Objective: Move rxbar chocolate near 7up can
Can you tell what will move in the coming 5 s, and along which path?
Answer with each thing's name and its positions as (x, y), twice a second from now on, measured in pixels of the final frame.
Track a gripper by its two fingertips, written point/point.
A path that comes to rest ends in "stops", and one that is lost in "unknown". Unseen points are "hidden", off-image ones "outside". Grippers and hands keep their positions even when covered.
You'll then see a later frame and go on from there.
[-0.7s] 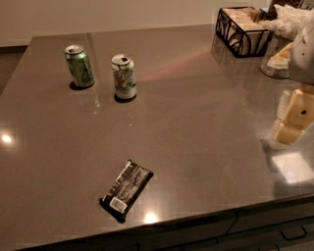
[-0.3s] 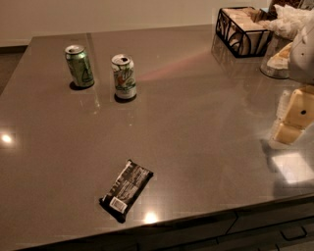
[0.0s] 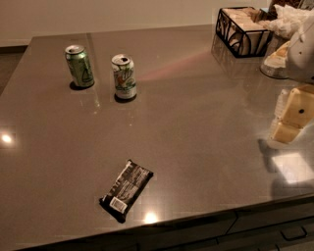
black chocolate RXBAR: (127, 190) (127, 190) (127, 190) (127, 190) (127, 190) (127, 190) (127, 190) (127, 190) (127, 188) (131, 179) (139, 161)
robot gripper: (264, 63)/(272, 145) (229, 70)/(253, 152) (196, 85)/(233, 167) (163, 105)/(213, 185) (131, 125)/(192, 202) (107, 142)/(175, 219) (92, 151)/(159, 225) (98, 158)/(154, 217) (114, 165)/(147, 202) (130, 164)/(144, 183) (139, 146)/(151, 166)

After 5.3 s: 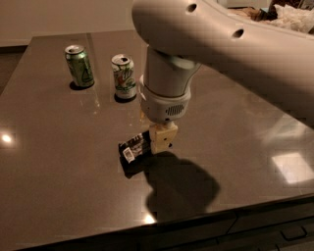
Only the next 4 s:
black chocolate RXBAR: (144, 146) (150, 133) (152, 130) (155, 116) (158, 102) (157, 98) stops
robot gripper: (146, 132)/(155, 152) (153, 121)/(160, 141) (155, 118)/(162, 138) (159, 106)/(164, 125) (164, 94)/(166, 111) (163, 91)/(164, 107) (163, 88)/(162, 107) (164, 84)/(160, 110) (164, 81)/(159, 113)

